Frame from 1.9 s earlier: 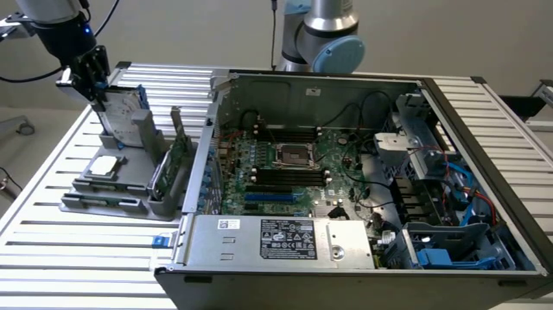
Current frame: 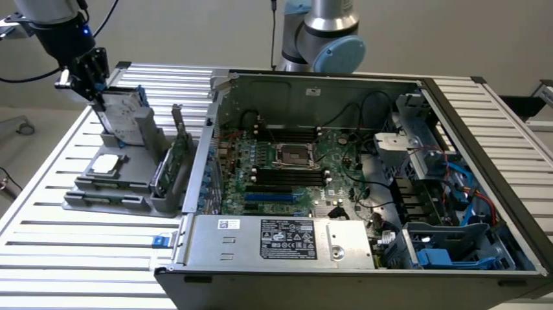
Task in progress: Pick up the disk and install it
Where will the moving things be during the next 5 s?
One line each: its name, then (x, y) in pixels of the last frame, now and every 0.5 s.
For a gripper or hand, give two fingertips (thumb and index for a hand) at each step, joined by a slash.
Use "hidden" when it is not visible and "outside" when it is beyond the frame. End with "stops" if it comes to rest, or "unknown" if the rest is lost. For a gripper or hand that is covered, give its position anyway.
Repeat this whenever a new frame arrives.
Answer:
hard disk in blue caddy: (129, 116) (129, 116) (129, 116) (129, 116) (129, 116) (129, 116) (126, 111) (121, 105) (117, 99) (113, 89) (110, 78)
gripper: (107, 104)/(102, 111) (106, 104)/(101, 112) (106, 105)/(101, 112) (106, 105)/(101, 112) (106, 105)/(101, 112) (106, 105)/(101, 112) (106, 104)/(101, 111) (102, 96)/(97, 103) (97, 86)/(92, 93) (92, 76)/(86, 83) (87, 65)/(81, 72)

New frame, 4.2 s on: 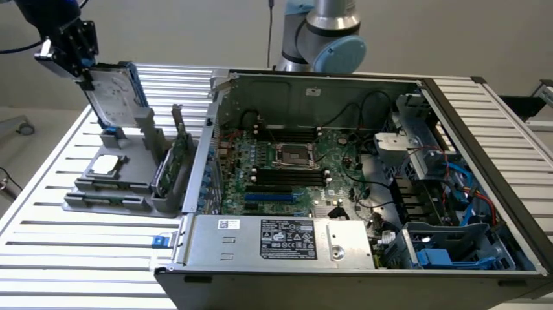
hard disk in blue caddy: (116, 96) (111, 85) (110, 74) (110, 63) (113, 52) (118, 43) (124, 34) (136, 29) (148, 28) (161, 28) (175, 28)
gripper: (95, 82)/(90, 89) (90, 72)/(84, 79) (86, 60)/(80, 68) (85, 49)/(79, 56) (88, 36)/(82, 43) (91, 23)/(85, 30) (98, 12)/(91, 18) (110, 7)/(104, 13) (123, 6)/(118, 12) (137, 6)/(132, 12) (152, 6)/(147, 13)

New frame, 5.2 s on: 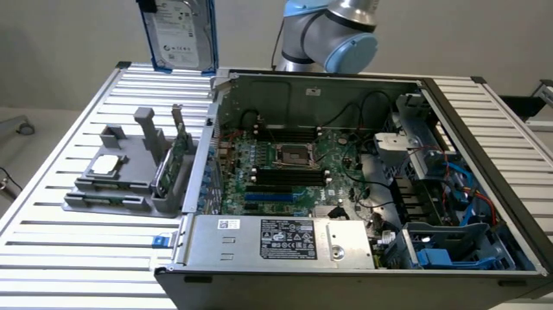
hard disk in blue caddy: (181, 28) (196, 29) (210, 30) (224, 30) (240, 30) (255, 31) (270, 32) (283, 33) (295, 34) (307, 36) (320, 37)
gripper: (157, 6)/(153, 13) (172, 7)/(168, 13) (186, 7)/(183, 13) (201, 7)/(198, 13) (215, 7)/(213, 14) (230, 7)/(228, 14) (245, 6)/(244, 13) (259, 6)/(259, 13) (272, 6)/(272, 13) (284, 7)/(284, 14) (295, 9)/(295, 17)

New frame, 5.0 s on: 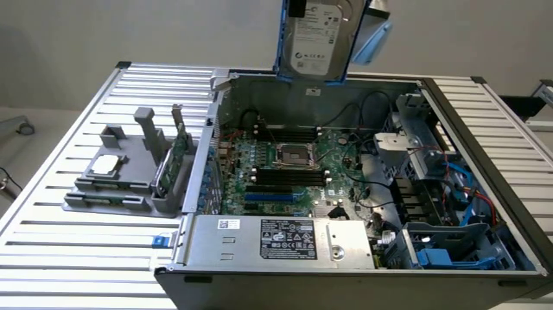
hard disk in blue caddy: (320, 37) (332, 40) (345, 43) (357, 46) (372, 50) (388, 55) (400, 60) (410, 65) (419, 70) (428, 75) (439, 81)
gripper: (295, 9)/(295, 17) (305, 13)/(306, 21) (316, 17)/(318, 26) (328, 22)/(331, 31) (342, 27)/(345, 37) (356, 32)/(360, 42) (368, 37)/(372, 47) (378, 42)/(383, 53) (388, 47)/(393, 59) (396, 53)/(402, 64) (405, 59)/(411, 71)

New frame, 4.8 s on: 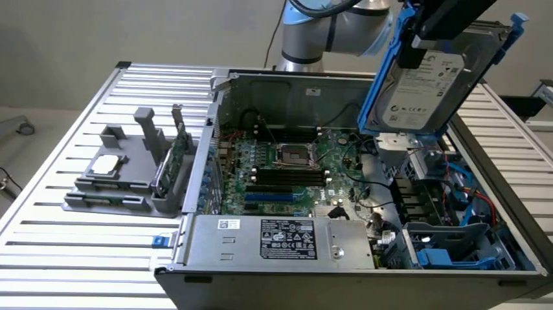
hard disk in blue caddy: (434, 77) (447, 87) (460, 97) (473, 107) (488, 118) (503, 128) (512, 140) (518, 149) stops
gripper: (401, 56)/(407, 68) (411, 63)/(418, 76) (423, 71)/(431, 85) (439, 80)/(448, 94) (457, 89)/(467, 105) (476, 99)/(488, 116) (489, 113)/(503, 131) (493, 118)/(507, 137) stops

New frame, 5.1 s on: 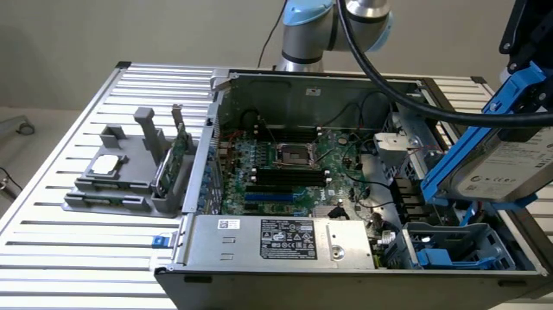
hard disk in blue caddy: (518, 149) (514, 155) (510, 162) (509, 168) (510, 173) stops
human hand: outside outside outside outside outside (438, 309)/(453, 279) (421, 274)/(447, 250) (397, 229)/(437, 209) (389, 232)/(428, 197) outside outside
gripper: (493, 118)/(508, 137) (491, 121)/(505, 141) (487, 131)/(500, 151) (491, 138)/(505, 158) (491, 143)/(504, 164) stops

